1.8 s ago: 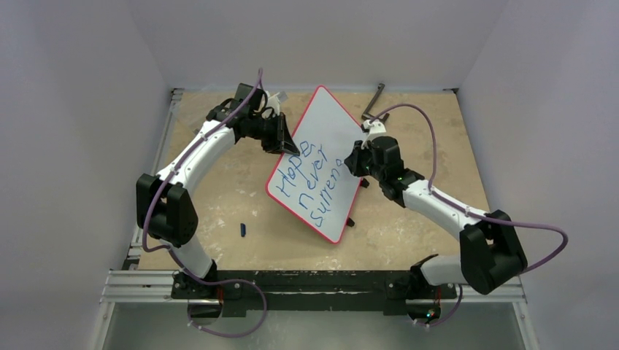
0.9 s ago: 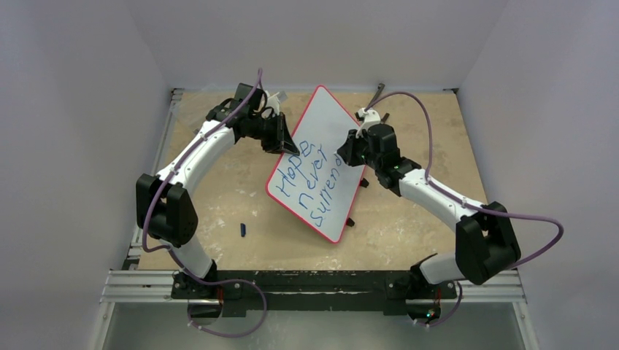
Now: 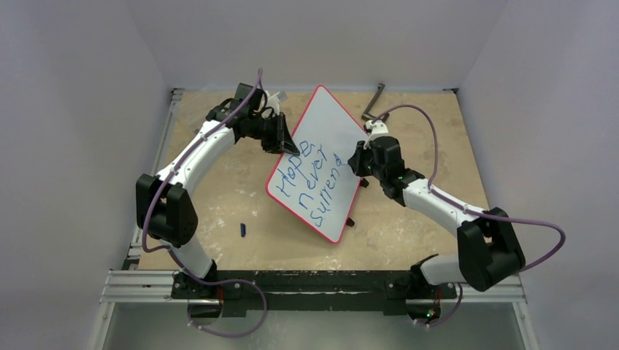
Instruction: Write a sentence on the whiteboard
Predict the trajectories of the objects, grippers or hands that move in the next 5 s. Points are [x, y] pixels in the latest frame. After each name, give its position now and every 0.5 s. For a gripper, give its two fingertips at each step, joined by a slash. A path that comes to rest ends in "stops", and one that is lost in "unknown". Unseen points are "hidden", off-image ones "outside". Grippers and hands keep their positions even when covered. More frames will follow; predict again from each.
red-framed whiteboard: [321, 164] [321, 164] [318, 166] [313, 171] stops
white marker: [357, 162] [361, 160] [366, 159] [366, 162] [362, 167] [357, 171] [354, 172] [350, 173] [347, 171] [347, 166] [347, 162]
robot's left gripper: [297, 153]/[298, 152] [297, 152]/[298, 152] [294, 155]/[295, 154] [288, 161]/[289, 161] stops

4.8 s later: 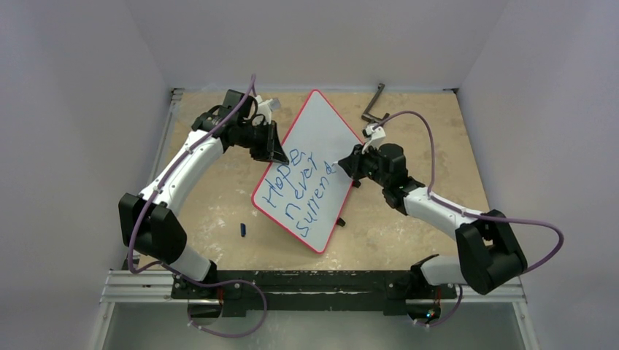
white marker: [347, 163] [346, 160] [346, 164] [348, 162] [349, 157] [349, 157] [348, 154] [348, 152] [352, 157] [351, 156] [348, 148]
robot's right gripper: [340, 161]/[341, 161] [339, 157]/[341, 156] [339, 162]/[340, 162] [341, 161]/[342, 160] [342, 155]/[343, 155] [343, 155]/[345, 155] [341, 152]/[342, 151] [340, 149]/[341, 149] [345, 157]/[347, 156] [345, 156]/[346, 155] [341, 147]/[342, 147]

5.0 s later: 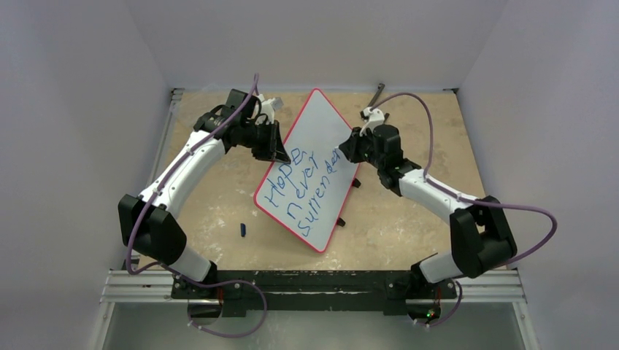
robot's right gripper: [341, 146]/[342, 146] [341, 143]/[343, 143] [349, 137]/[350, 137] [351, 140]/[352, 140] [348, 140]/[350, 140] [345, 139]/[346, 139] [346, 146]/[348, 146] [349, 143]/[350, 143] [350, 142]/[352, 142] [353, 152]/[354, 152] [350, 152]/[351, 152]

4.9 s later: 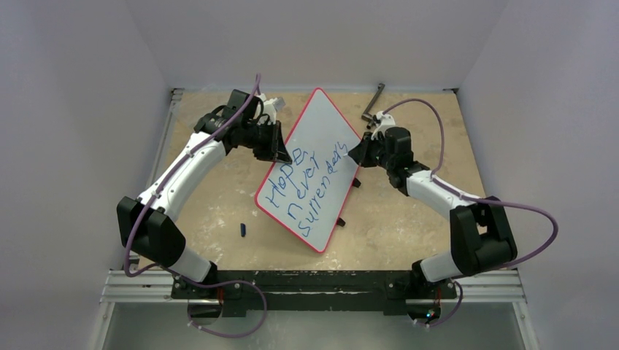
white marker: [357, 153] [362, 150] [369, 151] [369, 159] [369, 161] [370, 161] [373, 159] stops
robot's left gripper: [289, 162]/[290, 162] [289, 162]/[290, 162] [286, 162]/[288, 162] [275, 164]/[283, 165] [265, 167]/[281, 170] [260, 165]/[282, 169] [235, 155]/[262, 159] [203, 201]/[230, 197] [213, 222]/[234, 215] [229, 224]/[244, 219] [235, 229]/[245, 225]
robot's right gripper: [350, 152]/[352, 152] [355, 148]/[357, 148] [362, 148]/[364, 148] [363, 156]/[365, 156] [363, 158]/[365, 158] [364, 159]/[366, 159] [367, 157]/[368, 157] stops

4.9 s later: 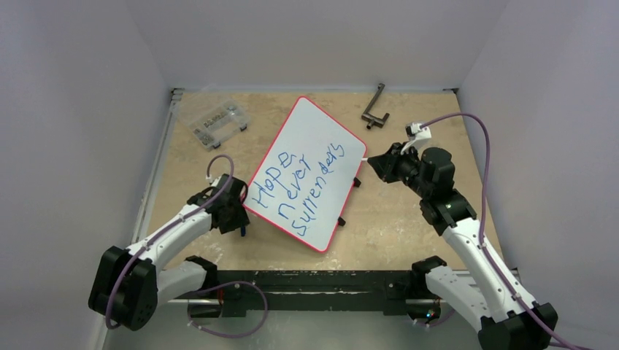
white marker: [377, 161] [376, 161] [376, 161] [372, 165] [355, 172] [327, 179] [309, 172] [298, 166] [293, 167] [289, 165] [286, 161]
blue marker cap: [243, 230] [241, 231] [242, 230] [237, 227] [230, 214] [226, 191] [255, 161] [263, 150] stops
robot's left gripper: [234, 228]/[245, 224] [238, 229]/[241, 227] [239, 228]/[241, 227] [237, 223]/[238, 223] [223, 214]/[224, 214] [223, 186]/[224, 185] [252, 155]/[253, 154] [258, 146]/[259, 145] stops
robot's right gripper: [371, 158]/[372, 158] [370, 158]/[372, 158] [371, 158]/[372, 158] [369, 161]/[371, 161] [355, 165]/[356, 164] [319, 176]/[320, 175] [301, 168]/[302, 166] [289, 163]/[290, 161] [284, 163]/[285, 161] [280, 161]/[281, 159] [279, 158]/[280, 156]

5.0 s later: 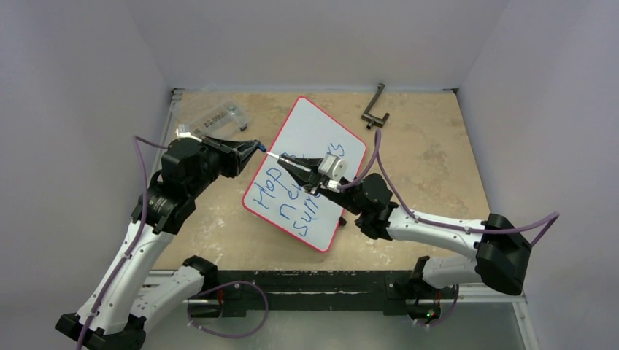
white marker: [286, 161] [285, 161] [284, 160] [280, 159] [275, 155] [271, 149] [266, 140] [261, 127] [253, 115] [247, 113] [245, 120]
blue marker cap: [261, 147] [260, 147] [260, 147] [258, 146] [256, 143] [252, 137] [247, 129] [240, 118] [229, 109] [222, 108] [221, 117]
robot's left gripper: [256, 144]/[256, 142] [256, 144]/[256, 143] [255, 144]/[256, 143] [255, 144]/[255, 143] [252, 142]/[252, 141] [249, 139]/[249, 138] [247, 127]/[246, 126] [241, 117]/[241, 116] [232, 109]/[231, 108] [225, 108]/[225, 107] [240, 119]/[239, 115]
robot's right gripper: [279, 158]/[281, 156] [278, 157]/[280, 155] [276, 157]/[277, 155] [271, 155]/[272, 153] [265, 151]/[266, 149] [258, 147]/[260, 145] [252, 135]/[254, 133] [247, 125]/[248, 124] [237, 117]/[238, 115] [231, 114]/[231, 113] [233, 122]/[234, 121]

